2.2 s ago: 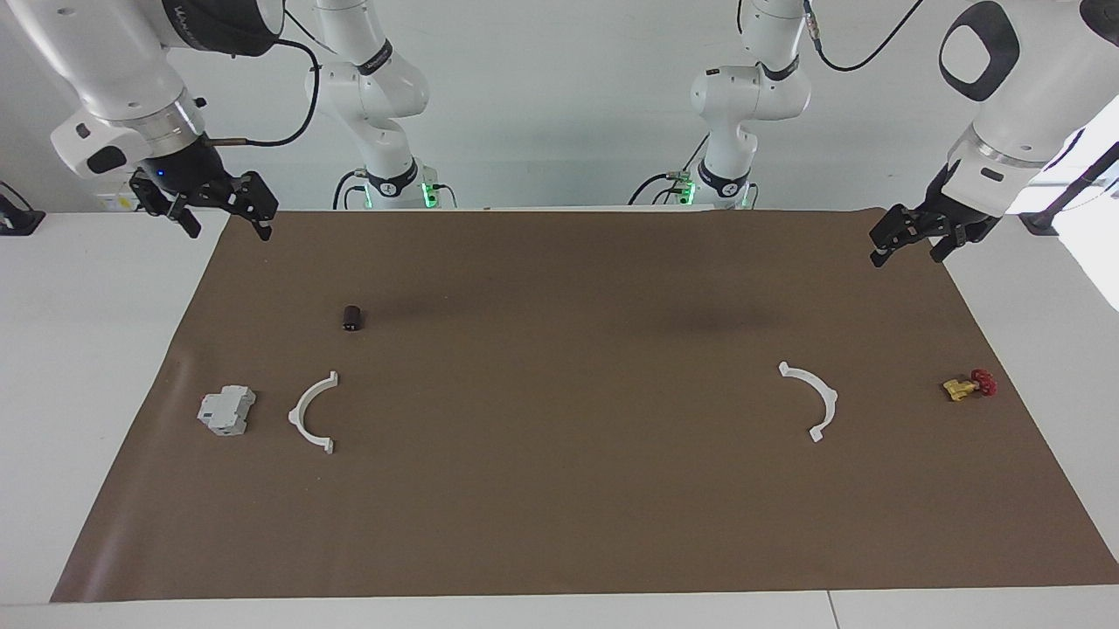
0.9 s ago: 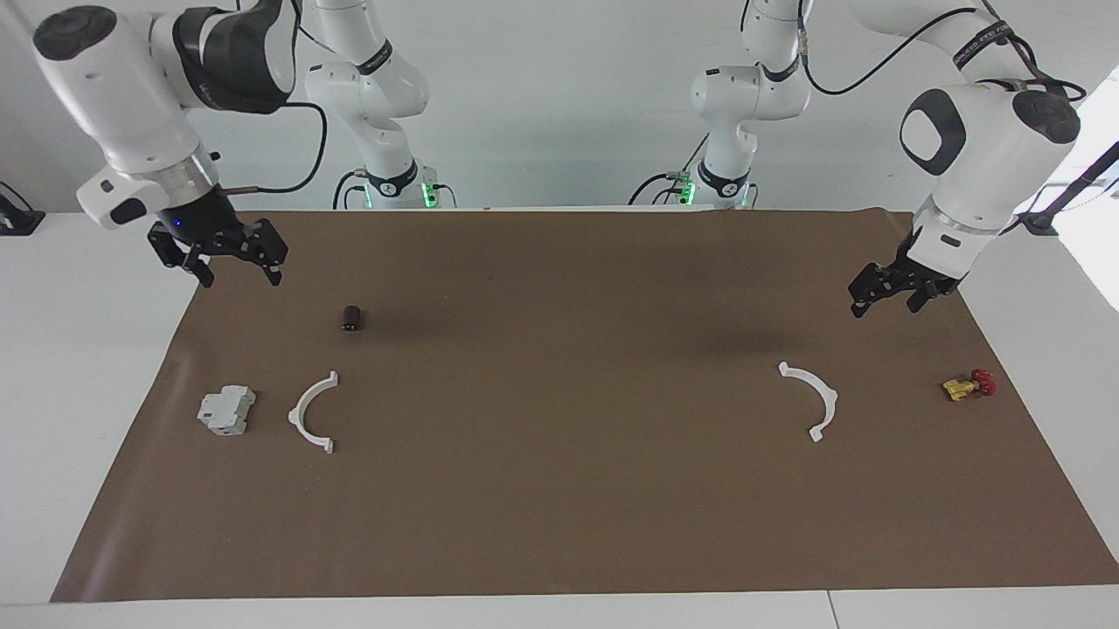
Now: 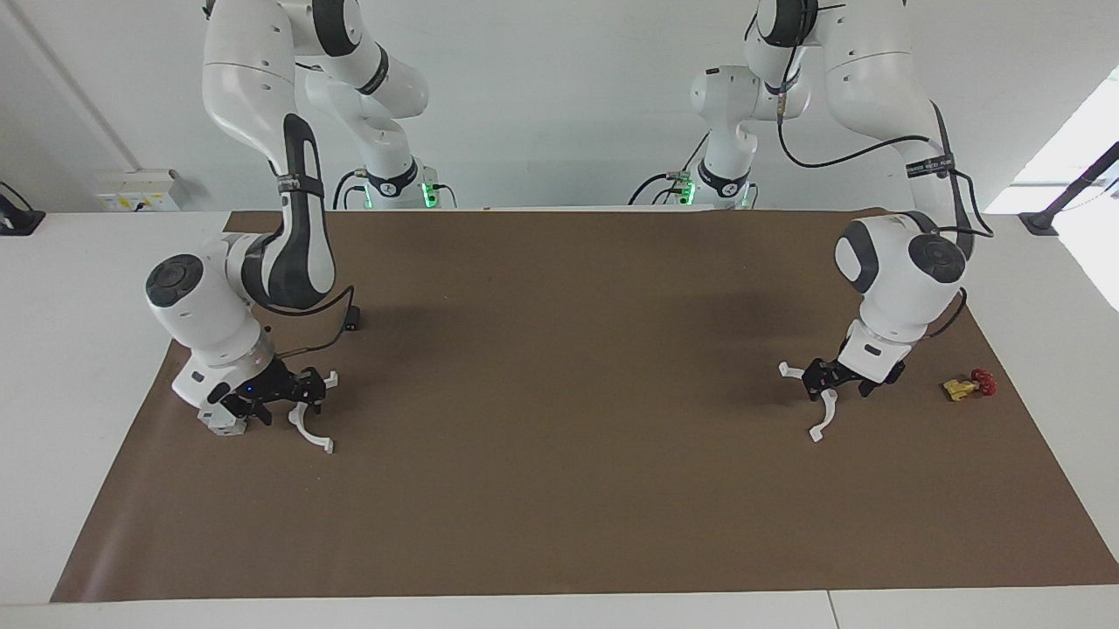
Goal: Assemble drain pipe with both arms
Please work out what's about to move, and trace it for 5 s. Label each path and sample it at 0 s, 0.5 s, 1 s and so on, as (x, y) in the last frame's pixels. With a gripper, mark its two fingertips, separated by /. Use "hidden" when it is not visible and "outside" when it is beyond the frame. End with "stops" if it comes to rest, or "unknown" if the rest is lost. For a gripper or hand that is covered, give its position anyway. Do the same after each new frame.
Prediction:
white half-ring pipe clamp: (311, 412) (311, 412) (315, 409) (459, 403) (531, 405) (549, 405) stops
white half-ring pipe clamp: (813, 398) (811, 398) (811, 398) (810, 397) (827, 378) (798, 373) (757, 372) (680, 391) (637, 407) (630, 414) (616, 409)
robot's left gripper: (814, 400)/(858, 396) (818, 400)/(837, 398) (818, 399)/(835, 397) (824, 398)/(834, 397) (843, 382)/(854, 380) (833, 370)/(844, 369) (773, 375)/(784, 374) (693, 393)/(704, 392) (644, 409)/(655, 409) (641, 416)/(652, 415) (625, 412)/(636, 412)
robot's right gripper: (274, 421)/(313, 412) (283, 420)/(315, 412) (300, 422)/(311, 419) (486, 403)/(497, 402) (517, 406)/(528, 407) (532, 407)/(543, 407) (528, 404)/(555, 404) (360, 367)/(419, 374) (234, 241)/(298, 251) stops

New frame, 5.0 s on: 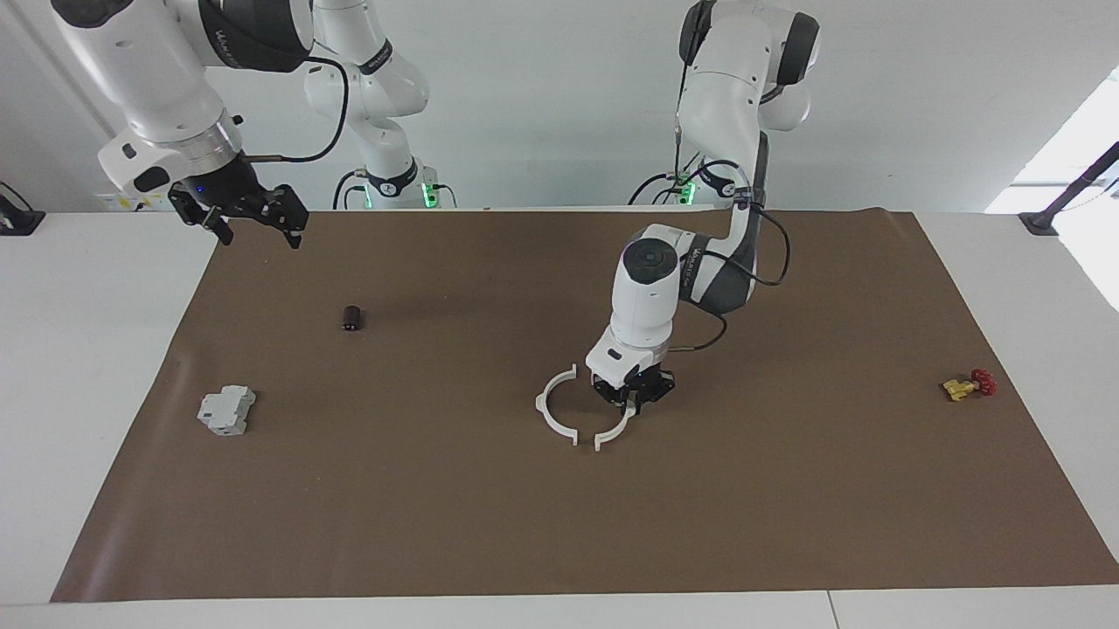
robot's left gripper: (625, 412)/(636, 412) (614, 414)/(624, 413) (604, 406)/(615, 406) (599, 406)/(621, 406) (594, 403)/(644, 400) (706, 383)/(757, 375) (816, 360)/(867, 351) (877, 303)/(927, 295) (896, 263)/(948, 256) (912, 255)/(966, 248) (927, 253)/(981, 248)

